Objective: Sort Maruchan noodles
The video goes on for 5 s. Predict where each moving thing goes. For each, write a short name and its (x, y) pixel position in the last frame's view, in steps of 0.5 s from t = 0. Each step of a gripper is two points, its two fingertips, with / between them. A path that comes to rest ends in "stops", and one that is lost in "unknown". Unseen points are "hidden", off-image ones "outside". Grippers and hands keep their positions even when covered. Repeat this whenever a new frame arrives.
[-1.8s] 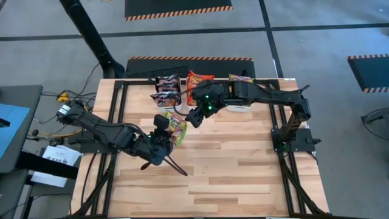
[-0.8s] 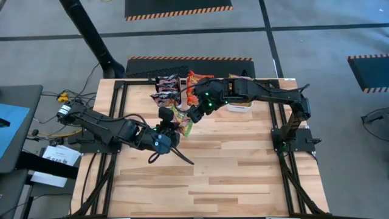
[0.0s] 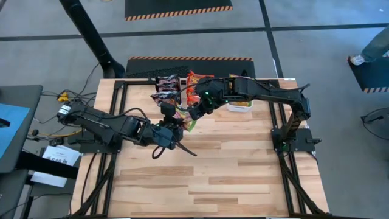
green Maruchan noodle packet: (184, 119) (185, 119) (197, 119) (210, 118) (223, 112) (238, 102) (240, 96) (240, 95) (240, 97) stops
robot's left gripper: (185, 118)/(185, 118) (185, 119)/(185, 119) (185, 122)/(185, 128) (181, 122)/(182, 127) (174, 104)/(175, 109) (169, 93)/(171, 97) (166, 87)/(169, 91) (164, 83)/(167, 87) (162, 80)/(165, 83) stops
robot's right gripper: (190, 115)/(194, 113) (191, 115)/(192, 115) (195, 118)/(195, 118) (207, 121)/(207, 121) (217, 113)/(217, 112) (228, 103)/(228, 102) (239, 92)/(239, 91) (241, 88)/(241, 87) (240, 90)/(240, 89) (243, 93)/(246, 88) (246, 105)/(251, 102)

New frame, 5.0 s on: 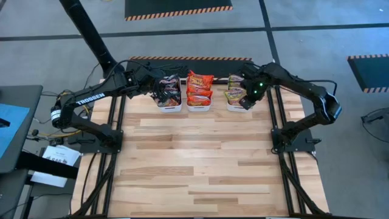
robot's left gripper: (161, 79)/(164, 83) (161, 80)/(165, 83) (161, 80)/(165, 83) (161, 80)/(165, 83) (161, 80)/(165, 83) (164, 88)/(167, 90) (163, 102)/(165, 105) (158, 118)/(158, 122) (154, 126)/(154, 130) (153, 130)/(153, 134) (154, 130)/(153, 133)
robot's right gripper: (246, 105)/(251, 102) (243, 107)/(247, 104) (243, 103)/(248, 101) (243, 107)/(248, 104) (252, 107)/(257, 104) (250, 106)/(255, 103) (235, 97)/(237, 93) (225, 105)/(224, 100) (226, 112)/(225, 108) (229, 111)/(227, 107) (257, 106)/(256, 99)

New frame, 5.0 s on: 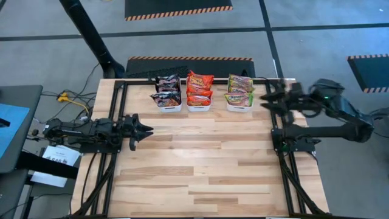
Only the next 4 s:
robot's right gripper: (257, 106)/(256, 99) (268, 111)/(266, 104) (250, 122)/(248, 116) (244, 131)/(243, 125) stops

